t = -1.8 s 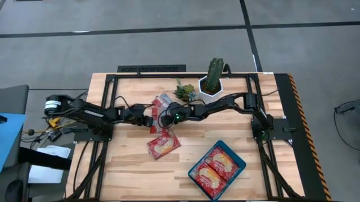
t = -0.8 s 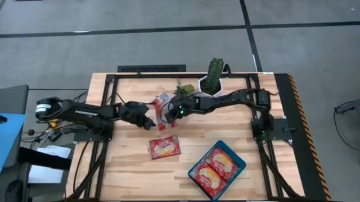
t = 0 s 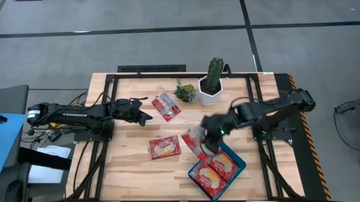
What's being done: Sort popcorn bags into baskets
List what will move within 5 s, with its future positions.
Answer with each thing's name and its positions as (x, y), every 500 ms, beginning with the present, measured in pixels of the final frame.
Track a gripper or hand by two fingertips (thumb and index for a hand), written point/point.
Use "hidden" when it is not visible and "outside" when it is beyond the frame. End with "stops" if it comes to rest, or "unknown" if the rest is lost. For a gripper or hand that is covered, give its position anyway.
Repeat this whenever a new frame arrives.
red popcorn bag: (198, 144) (207, 151) (216, 158) (223, 164) stops
red popcorn bag: (166, 107) (166, 107) (166, 107) (166, 107) (166, 107) (166, 107) (167, 107) (174, 118) (177, 123) stops
robot's left gripper: (153, 117)/(153, 117) (153, 117)/(153, 117) (153, 117)/(153, 117) (152, 116)/(152, 116) (152, 110)/(152, 110) (151, 101)/(151, 101) (160, 104)/(160, 104) (167, 123)/(167, 123) (168, 131)/(168, 131) stops
robot's right gripper: (202, 143)/(202, 142) (224, 163)/(224, 162) (226, 166)/(227, 164) (223, 166)/(225, 160) (225, 161)/(228, 156) (207, 136)/(211, 132) (189, 116)/(194, 114) (188, 117)/(192, 115) (187, 121)/(193, 117) (180, 127)/(185, 123) (181, 124)/(182, 124)

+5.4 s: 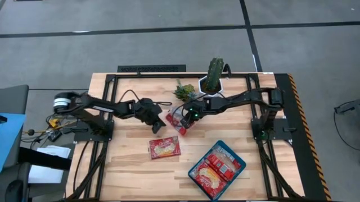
red popcorn bag: (180, 121) (198, 131) (226, 154) (226, 156) (226, 158) stops
robot's left gripper: (167, 125)/(167, 125) (161, 113)/(161, 113) (160, 113)/(160, 113) (160, 112)/(160, 112) (159, 120)/(159, 120) (155, 136)/(155, 136) (159, 150)/(159, 150) (165, 159)/(165, 159) (161, 157)/(161, 157) (164, 152)/(164, 152) (164, 152)/(164, 152)
robot's right gripper: (184, 120)/(184, 120) (204, 130)/(204, 129) (230, 155)/(231, 155) (231, 162)/(233, 160) (228, 158)/(232, 154) (197, 131)/(199, 126) (178, 134)/(179, 128) (169, 133)/(169, 127) (171, 140)/(170, 135) (172, 147)/(171, 142) (172, 143)/(172, 143)

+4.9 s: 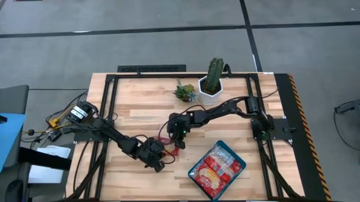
red popcorn bag: (165, 145) (170, 130) (197, 139) (213, 161) (211, 174) (209, 178) stops
robot's left gripper: (164, 152)/(164, 152) (168, 155)/(168, 155) (168, 148)/(168, 148) (170, 142)/(170, 142) (170, 142)/(170, 142) (171, 142)/(171, 142) (174, 134)/(174, 134) (154, 120)/(154, 120) (141, 120)/(141, 120) stops
robot's right gripper: (172, 144)/(172, 143) (176, 129)/(177, 129) (206, 135)/(206, 135) (222, 162)/(223, 161) (219, 175)/(220, 174) (217, 178)/(219, 173) (232, 170)/(228, 162) (245, 134)/(240, 124) (240, 123)/(237, 115) (227, 123)/(226, 116) (226, 119)/(225, 112)

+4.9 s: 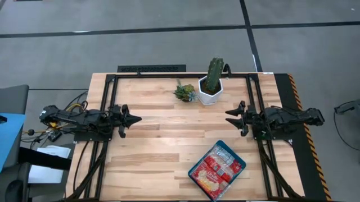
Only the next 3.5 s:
human hand: outside outside outside (2, 187)/(17, 187) (6, 187)/(20, 186) (10, 186)/(23, 185) stops

